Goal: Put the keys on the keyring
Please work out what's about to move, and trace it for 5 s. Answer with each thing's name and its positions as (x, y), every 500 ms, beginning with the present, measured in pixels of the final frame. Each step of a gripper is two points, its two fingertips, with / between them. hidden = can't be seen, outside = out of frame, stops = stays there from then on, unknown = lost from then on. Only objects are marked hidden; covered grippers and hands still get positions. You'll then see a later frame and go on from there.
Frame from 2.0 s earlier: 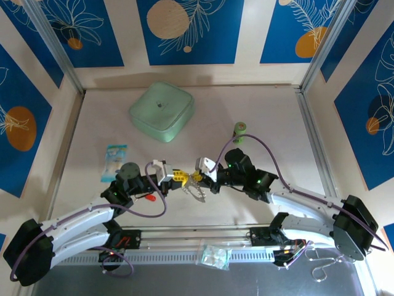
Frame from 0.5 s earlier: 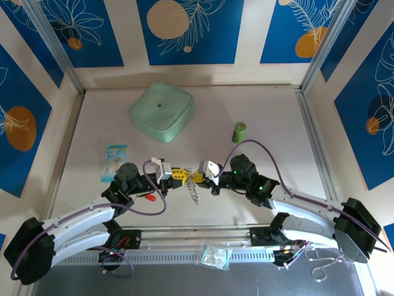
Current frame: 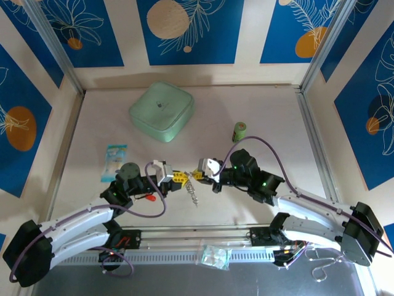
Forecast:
large metal keyring with small clips: (191, 189) (192, 189) (196, 183) (191, 181) (187, 180) (184, 179) (189, 178) stops
robot's left gripper: (188, 179)/(188, 179) (187, 179)/(187, 179) (179, 165)/(184, 180) (131, 145)/(149, 150) (130, 147)/(149, 149) (130, 148)/(149, 149) (129, 149)/(148, 150) (130, 150)/(151, 152) (148, 161)/(165, 162) (150, 160)/(167, 158) (148, 158)/(165, 156)
robot's right gripper: (194, 174)/(194, 174) (196, 173)/(197, 173) (197, 170)/(197, 169) (181, 161)/(181, 161) (184, 166)/(184, 166) (210, 177)/(210, 177) (223, 179)/(223, 174) (217, 167)/(222, 158) (207, 177)/(212, 175) (200, 191)/(209, 189) (200, 190)/(205, 189)

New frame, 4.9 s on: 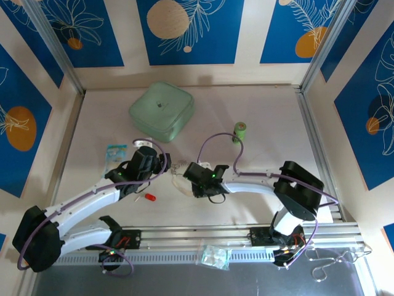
large metal keyring with small clips: (191, 179) (191, 179) (191, 178) (188, 174) (193, 174) (198, 175) (194, 181) (192, 185) (190, 188) (189, 189) (187, 191)
robot's left gripper: (149, 158)/(165, 156) (148, 157)/(165, 155) (147, 157)/(164, 154) (145, 149)/(162, 149) (154, 140)/(168, 148) (175, 150)/(180, 160) (182, 164)/(184, 173) (185, 170)/(186, 176) (187, 176)/(188, 180) (188, 179)/(188, 179) (186, 180)/(186, 180)
robot's right gripper: (199, 189)/(205, 189) (201, 192)/(205, 191) (204, 192)/(204, 192) (201, 179)/(201, 179) (204, 158)/(204, 158) (199, 161)/(199, 161) (194, 167)/(194, 167) (192, 172)/(192, 172) (191, 176)/(191, 176) (190, 179)/(190, 172) (197, 187)/(197, 184)

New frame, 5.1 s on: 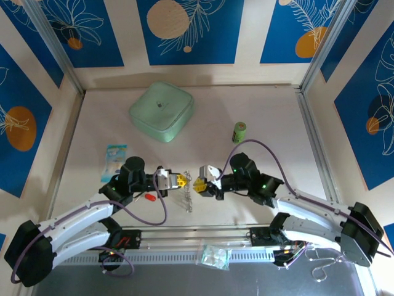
large metal keyring with small clips: (187, 192) (189, 192) (189, 192) (189, 194) (189, 195) (188, 190) (163, 168) (137, 151) (127, 151) (126, 152) (140, 158)
robot's left gripper: (186, 180)/(186, 180) (186, 181)/(186, 181) (186, 182)/(186, 182) (186, 182)/(186, 182) (187, 179)/(188, 183) (187, 180)/(187, 180) (161, 154)/(161, 154) (119, 140)/(119, 140) stops
robot's right gripper: (195, 188)/(195, 184) (192, 185)/(193, 177) (192, 185)/(193, 178) (190, 184)/(190, 181) (190, 182)/(190, 182) (192, 183)/(193, 174) (191, 195)/(193, 186) (155, 208)/(156, 198) (142, 198)/(144, 190) (144, 194)/(145, 191) (147, 194)/(147, 193)

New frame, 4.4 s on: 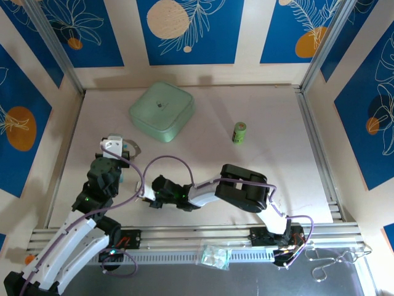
large metal keyring with small clips: (123, 150) (137, 157) (151, 164) (165, 170) (173, 181) (178, 178) (182, 179) (182, 179) (182, 180) (182, 180) (179, 183)
key with red tag: hidden hidden hidden (199, 208) (206, 201) (206, 196) (206, 195) (207, 195) (207, 195) (207, 194) (201, 177)
robot's left gripper: (116, 139)/(116, 139) (117, 139)/(117, 139) (133, 142)/(133, 142) (159, 156)/(159, 156) (173, 170)/(173, 170) (177, 167)/(177, 167) (178, 166)/(178, 166) (178, 166)/(178, 166) (178, 167)/(178, 167) (178, 167)/(178, 167) (177, 171)/(177, 171)
robot's right gripper: (144, 195)/(145, 191) (144, 193)/(144, 192) (165, 200)/(165, 200) (197, 202)/(197, 201) (209, 193)/(209, 193) (207, 187)/(207, 187) (208, 187)/(210, 186) (208, 187)/(211, 187) (209, 187)/(211, 187) (209, 185)/(210, 185) (201, 171)/(201, 171)

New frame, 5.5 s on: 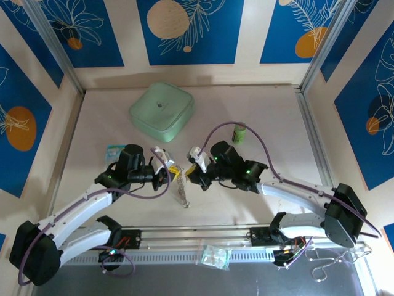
robot's left gripper: (178, 173)/(178, 173) (179, 174)/(179, 174) (179, 174)/(179, 174) (179, 173)/(179, 173) (179, 173)/(179, 173) (180, 176)/(180, 176) (182, 177)/(182, 177) (183, 177)/(183, 177) (183, 179)/(183, 179) stops
robot's right gripper: (187, 174)/(187, 174) (184, 171)/(184, 171) (183, 170)/(183, 170) (185, 168)/(185, 168) (183, 169)/(186, 167) (192, 178)/(195, 171) (188, 186)/(190, 179) (188, 181)/(188, 179) (186, 184)/(186, 184) (192, 185)/(193, 180) (189, 186)/(190, 181)

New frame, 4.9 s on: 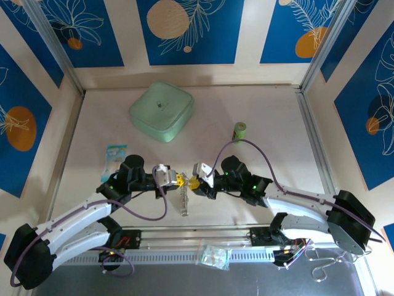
robot's left gripper: (184, 181)/(184, 181) (184, 181)/(184, 181) (184, 182)/(184, 182) (184, 182)/(184, 182) (185, 182)/(185, 182) (184, 182)/(184, 184) (182, 185)/(182, 185) (183, 185)/(183, 185) (184, 184)/(184, 184) (177, 173)/(179, 187) (181, 181)/(182, 190)

